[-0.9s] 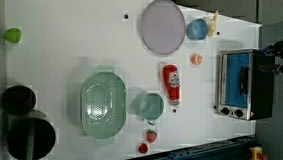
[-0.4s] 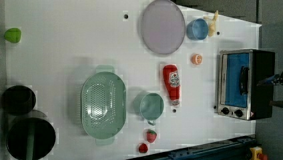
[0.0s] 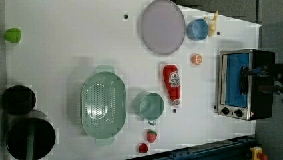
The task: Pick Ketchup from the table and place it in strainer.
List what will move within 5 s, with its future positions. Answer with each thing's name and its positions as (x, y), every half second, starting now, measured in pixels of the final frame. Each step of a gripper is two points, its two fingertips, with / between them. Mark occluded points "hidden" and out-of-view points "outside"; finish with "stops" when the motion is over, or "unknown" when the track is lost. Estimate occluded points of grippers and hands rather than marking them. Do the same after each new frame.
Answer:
red ketchup bottle: (172, 83) (172, 83) (172, 83) (172, 83) (173, 83) (173, 84) (166, 88) (158, 92) (147, 97) (117, 107) (103, 103)
black robot gripper: (243, 74)/(259, 88) (203, 82)/(216, 86) (181, 83)/(192, 82) (170, 82)/(181, 82) (164, 84)/(177, 83) (165, 83)/(178, 83) (156, 86)/(171, 87) (147, 90)/(163, 91) (135, 94)/(153, 96) (106, 102)/(122, 103) (99, 99)/(115, 99)

